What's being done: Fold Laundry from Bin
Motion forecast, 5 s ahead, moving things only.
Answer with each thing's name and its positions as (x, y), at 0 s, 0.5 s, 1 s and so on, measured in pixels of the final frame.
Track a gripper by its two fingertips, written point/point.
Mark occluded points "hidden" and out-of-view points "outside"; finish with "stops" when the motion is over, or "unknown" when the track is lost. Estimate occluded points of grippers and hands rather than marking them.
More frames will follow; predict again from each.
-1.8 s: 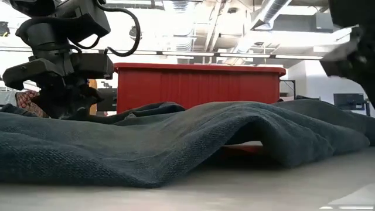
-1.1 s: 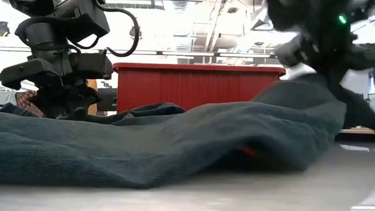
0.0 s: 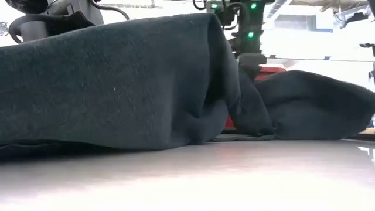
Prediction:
dark blue jeans: (167, 94) (182, 127) (185, 135) (186, 137) (186, 135) (186, 133) (187, 131) (189, 135) (189, 136) stops
robot's left gripper: (70, 133)/(61, 132) (70, 133)/(60, 132) (70, 133)/(59, 132) (69, 133)/(58, 132) (73, 132)/(63, 131) (70, 133)/(59, 132) (68, 133)/(57, 132) (77, 129)/(64, 129) (81, 128)/(68, 128) (84, 127)/(72, 127) (86, 126)/(74, 127)
robot's right gripper: (250, 90)/(249, 87) (271, 33)/(276, 35) outside outside (351, 131)/(360, 122) (293, 60)/(293, 60) outside (283, 27)/(285, 30) (348, 40)/(354, 41) (358, 53)/outside (343, 107)/(363, 101)

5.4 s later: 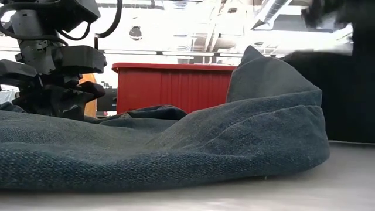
dark blue jeans: (195, 135) (205, 137) (203, 140) (195, 144) (193, 145) (192, 146) stops
robot's left gripper: (86, 126)/(74, 127) (86, 126)/(74, 127) (86, 127)/(73, 127) (83, 128)/(72, 128) (83, 128)/(72, 128) (98, 120)/(86, 119) (151, 35)/(136, 27) (252, 56)/(250, 55) (290, 118)/(293, 118) (283, 125)/(287, 124) (278, 112)/(280, 109)
robot's right gripper: (366, 72)/(366, 71) outside outside (326, 66)/(328, 67) (297, 35)/(304, 43) (289, 2)/(291, 10) outside outside outside outside/(372, 101) (352, 78)/(352, 78)

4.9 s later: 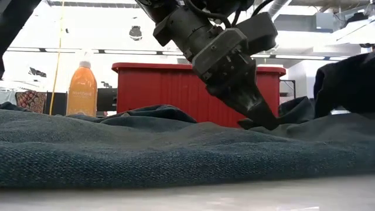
dark blue jeans: (190, 147) (188, 152) (186, 156) (186, 156) (186, 156) (186, 156) (186, 156) (192, 154) (194, 153) (196, 150) (199, 144)
robot's left gripper: (277, 112)/(279, 110) (269, 121)/(270, 116) (268, 102)/(262, 86) (317, 63)/(323, 58) (346, 45)/(364, 43) (347, 107)/(372, 113) (358, 95)/(367, 95) (359, 37)/(360, 37) outside (339, 33)/(339, 33) outside
robot's right gripper: (348, 75)/(349, 75) (353, 84)/(353, 84) outside outside outside outside outside outside outside outside outside

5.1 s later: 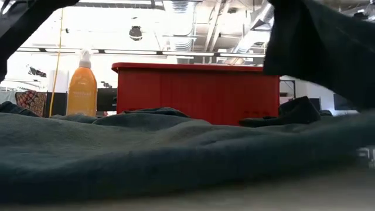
dark blue jeans: (199, 142) (199, 143) (198, 148) (190, 149) (190, 149) (190, 150) (189, 151) stops
robot's right gripper: outside outside (307, 40)/(307, 40) (337, 90)/(338, 89) (319, 87)/(319, 86) (329, 81)/(329, 79) (347, 39)/(334, 41) (346, 22)/(327, 21) (361, 43)/(323, 39) (361, 67)/(322, 61) outside/(346, 44)

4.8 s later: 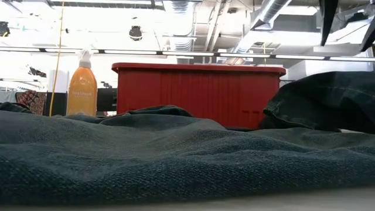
dark blue jeans: (189, 152) (189, 154) (184, 148) (180, 142) (181, 84) (179, 68) (167, 79) (167, 100) (170, 117) stops
robot's left gripper: outside outside outside outside outside outside outside (31, 62)/(31, 62) (35, 79)/(26, 80) (90, 31)/(80, 27) (48, 130)/(27, 135)
robot's right gripper: (367, 48)/(325, 43) outside/(354, 59) outside/(371, 84) outside outside outside (290, 49)/(290, 49) (285, 91)/(285, 91) (287, 97)/(290, 94) (288, 57)/(292, 55) (301, 83)/(303, 84)

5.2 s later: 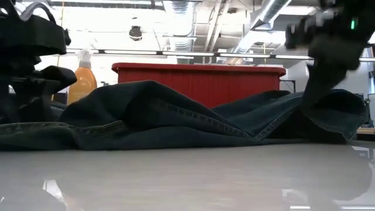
dark blue jeans: (170, 118) (161, 118) (154, 117) (146, 115) (141, 111) (143, 112) (144, 113) (145, 114) (146, 115) stops
robot's left gripper: (39, 131)/(16, 136) (0, 117)/outside outside outside outside outside outside outside outside outside (64, 65)/(44, 52)
robot's right gripper: (302, 110)/(303, 110) (285, 124)/(286, 123) (314, 91)/(314, 90) (310, 89)/(309, 87) (279, 70)/(279, 70) (273, 52)/(273, 51) (299, 62)/(299, 62) (310, 82)/(295, 76) (318, 82)/(305, 76) (325, 81)/(310, 77) (334, 95)/(320, 89)

